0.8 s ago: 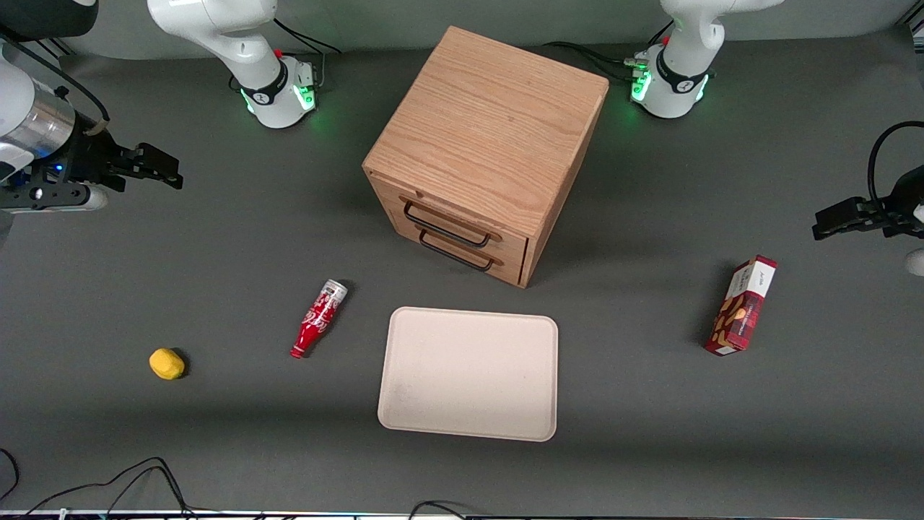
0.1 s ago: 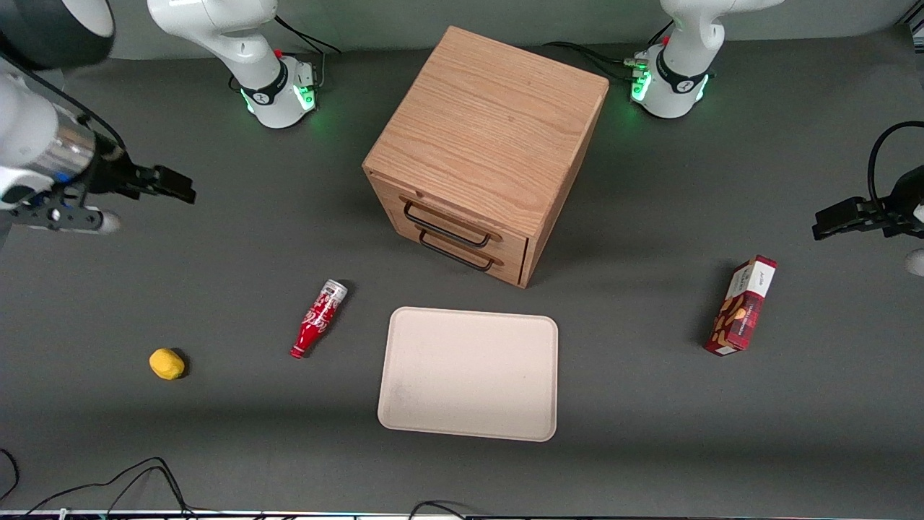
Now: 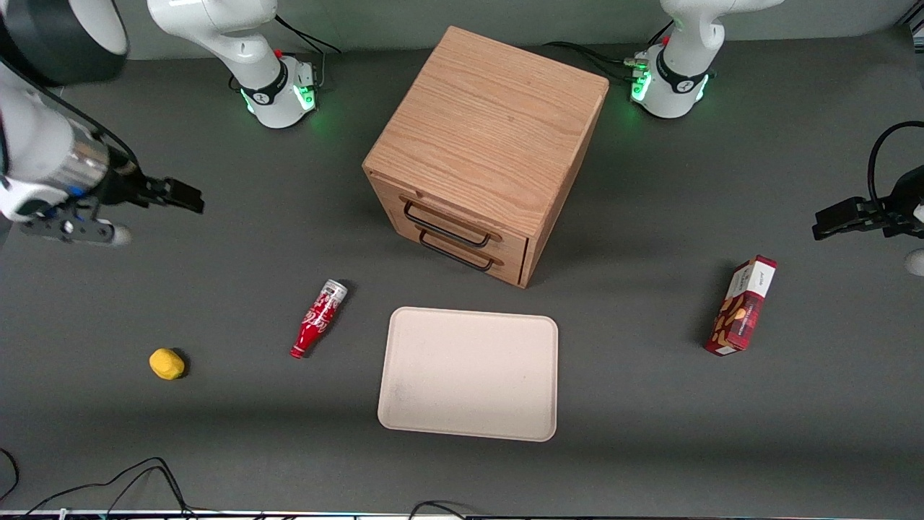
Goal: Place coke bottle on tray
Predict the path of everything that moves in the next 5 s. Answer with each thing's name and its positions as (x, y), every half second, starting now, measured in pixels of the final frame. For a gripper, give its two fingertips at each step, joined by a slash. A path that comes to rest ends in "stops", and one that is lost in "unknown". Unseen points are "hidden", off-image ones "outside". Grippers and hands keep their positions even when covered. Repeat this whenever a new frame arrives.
red coke bottle: (319, 318) (319, 318) (319, 318) (319, 318) (319, 318) (318, 317) (316, 317) (303, 315) (255, 290) (179, 226) (282, 297)
gripper: (151, 203)/(201, 208) (234, 262)/(277, 271) (289, 289)/(324, 304) (302, 302)/(333, 320) (303, 304)/(333, 321) (303, 303)/(334, 321) (310, 308)/(328, 319) (307, 311)/(325, 321) (251, 283)/(273, 296) (169, 210)/(198, 221) (267, 283)/(294, 290)

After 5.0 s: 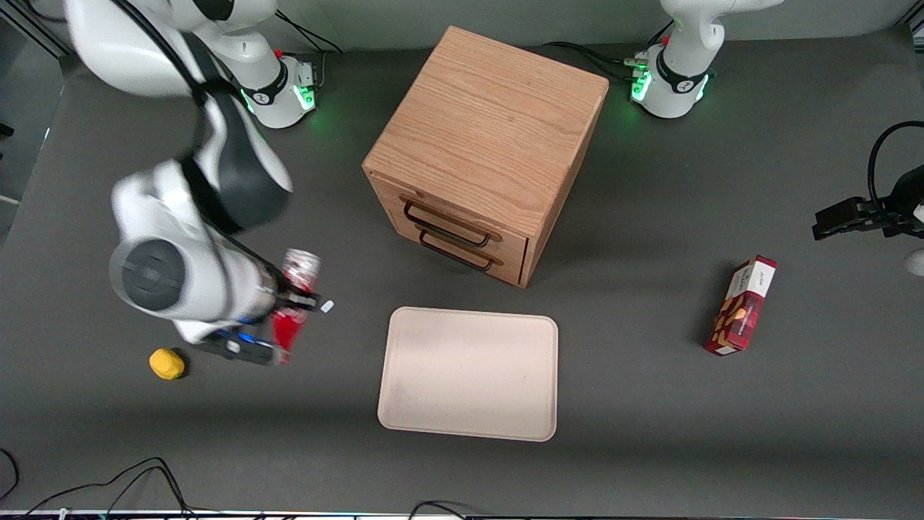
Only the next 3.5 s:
red coke bottle: (293, 305) (349, 343) (394, 373) stops
gripper: (281, 292)/(308, 299) (360, 350)/(384, 354) (383, 364)/(406, 367) (386, 367)/(409, 369) (378, 368)/(417, 372) (374, 368)/(414, 372) (313, 318)/(359, 324) (203, 241)/(254, 238)

